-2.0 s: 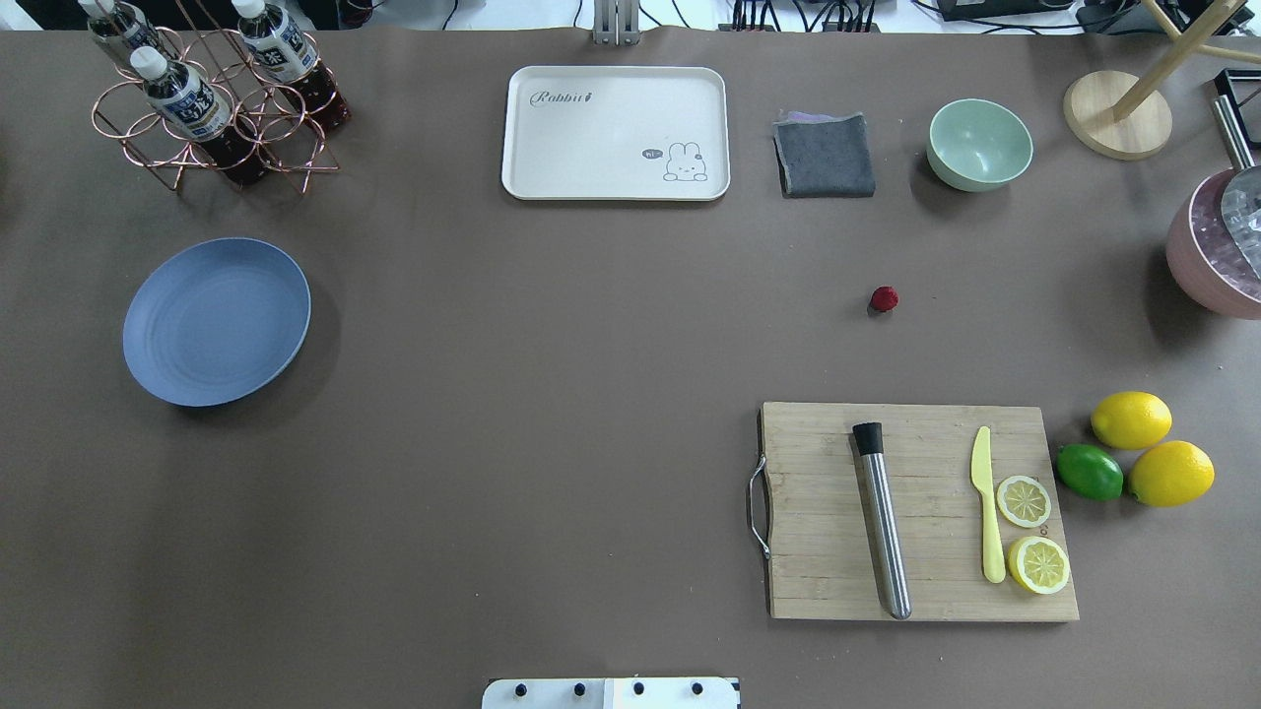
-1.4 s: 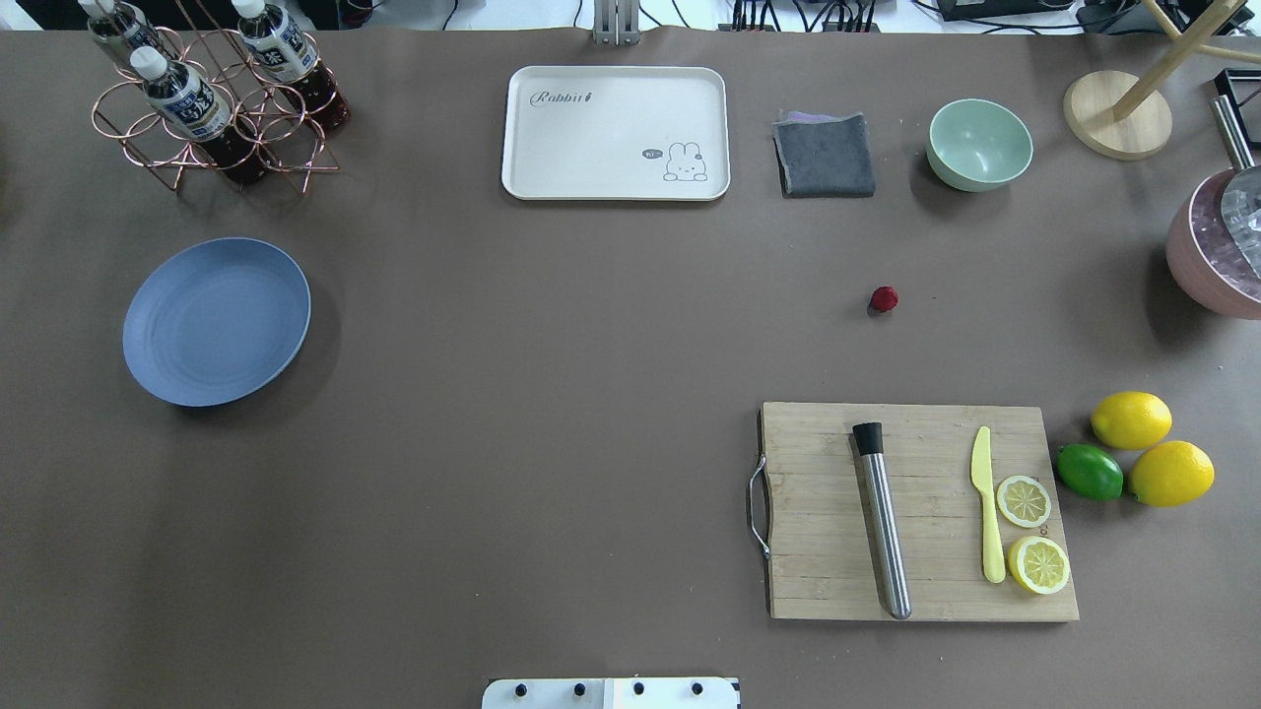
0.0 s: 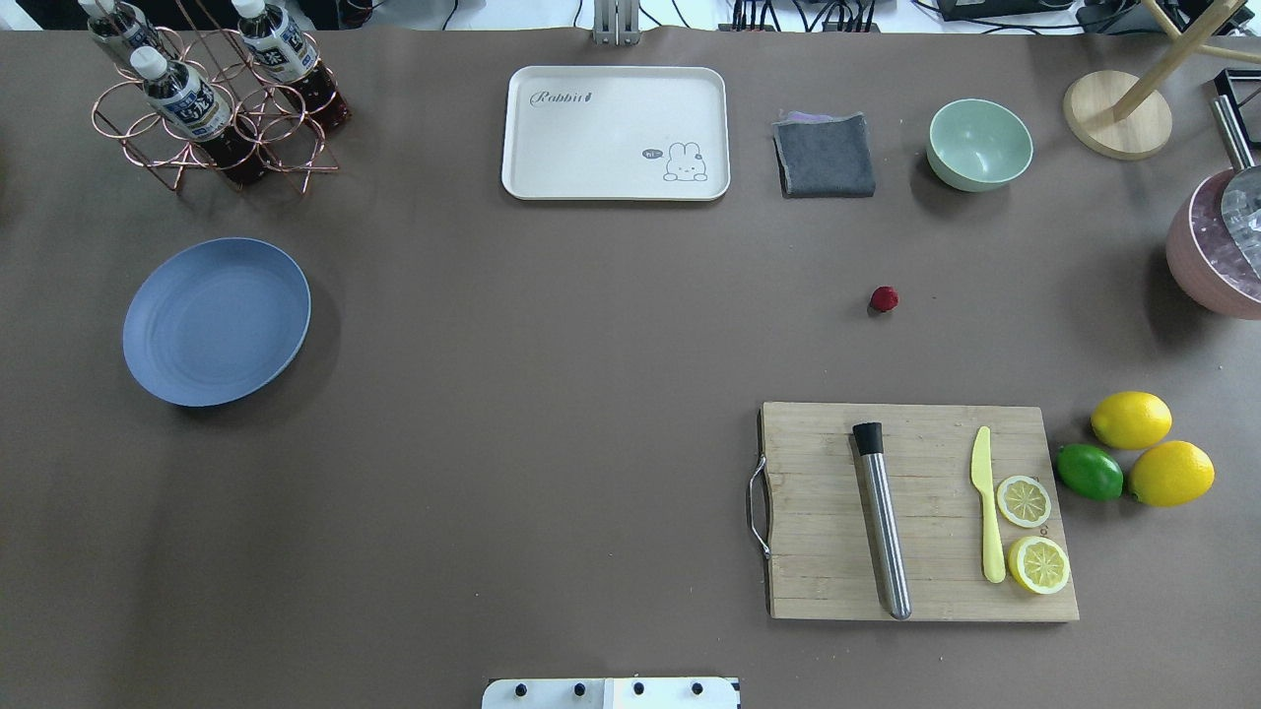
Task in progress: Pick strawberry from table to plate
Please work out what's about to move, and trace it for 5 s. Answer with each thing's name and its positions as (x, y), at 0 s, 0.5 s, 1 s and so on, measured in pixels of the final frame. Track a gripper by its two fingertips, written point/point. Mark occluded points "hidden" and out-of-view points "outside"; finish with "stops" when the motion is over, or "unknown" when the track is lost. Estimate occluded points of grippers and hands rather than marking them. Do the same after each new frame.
blue plate: (217, 321) (217, 321) (217, 321) (217, 321) (217, 321) (217, 321) (217, 321) (229, 323) (294, 283) (440, 257) (566, 287)
robot's left gripper: outside outside outside outside (31, 286)/(92, 286) (84, 295)/(141, 293) (120, 313)/(164, 311) (153, 318)/(163, 318) (198, 286)/(200, 286) (357, 269)/(360, 268) (495, 298)/(498, 297)
robot's right gripper: outside outside outside (1203, 213)/outside (1124, 225)/(1198, 217) (1104, 227)/(1178, 219) stops

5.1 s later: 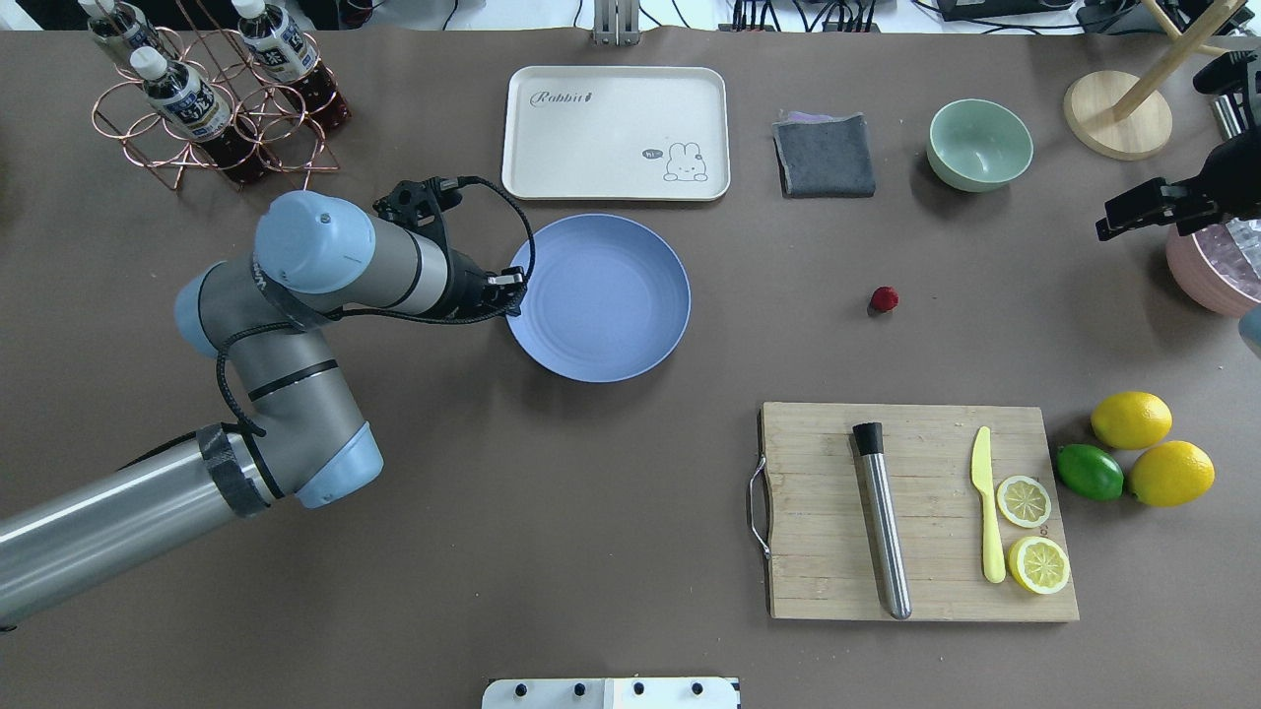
blue plate: (597, 297) (615, 317) stops
red strawberry: (885, 299) (885, 299) (885, 299) (885, 299) (885, 299) (885, 299) (878, 298) (869, 295) (809, 274) (700, 286) (636, 305)
robot's left gripper: (511, 309)/(514, 308) (529, 326)/(533, 325) (417, 282)/(465, 272) (159, 219)/(228, 218) outside/(20, 206) outside outside outside outside outside outside
robot's right gripper: (1102, 231)/(1176, 226) (1094, 235)/(1168, 230) (1030, 242)/(1103, 238) (940, 255)/(1008, 255) (890, 280)/(950, 279) (861, 289)/(918, 286) (858, 298)/(907, 294) (853, 295)/(877, 295) (786, 270)/(811, 272) (682, 283)/(707, 286) (624, 302)/(649, 306)

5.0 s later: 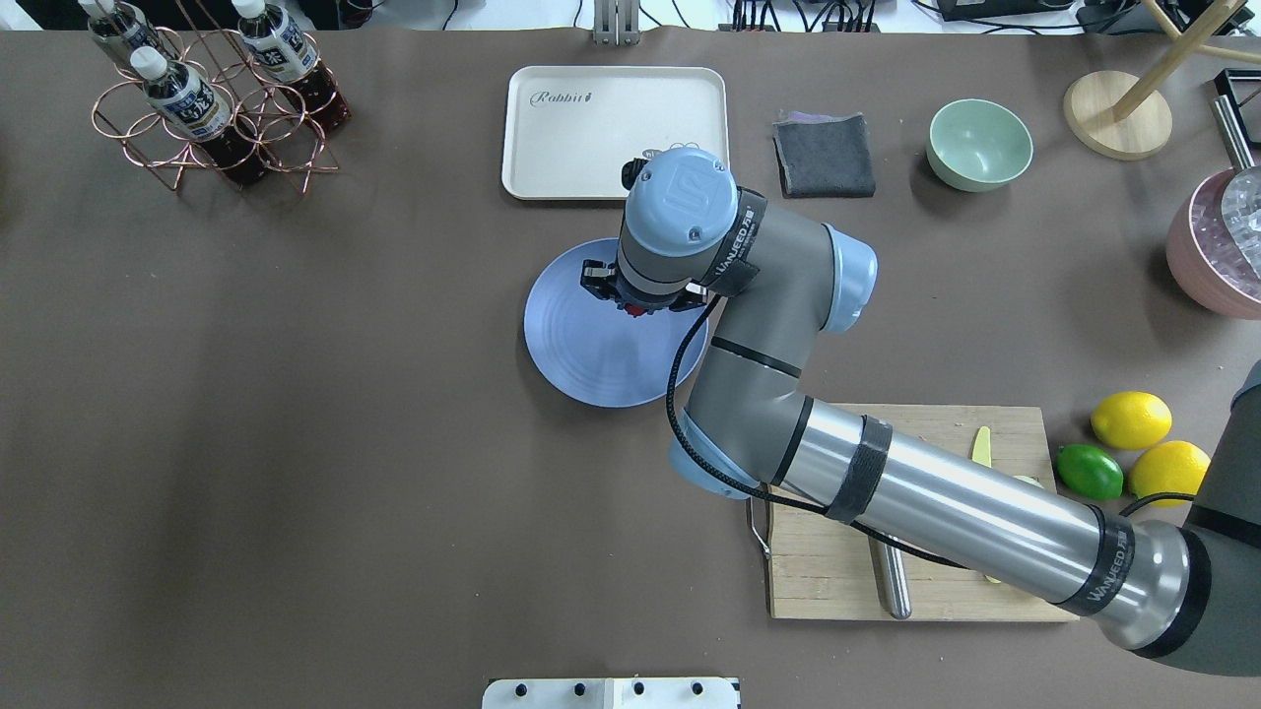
red strawberry: (636, 305) hidden hidden hidden hidden hidden (627, 331) stops
robot's right gripper: (624, 302)/(649, 306) (614, 325)/(639, 328) (614, 329)/(638, 332) (612, 329)/(637, 332) (599, 326)/(643, 332) (594, 270)/(666, 281) (744, 175)/(817, 180) (1009, 126)/(1085, 117) outside outside outside

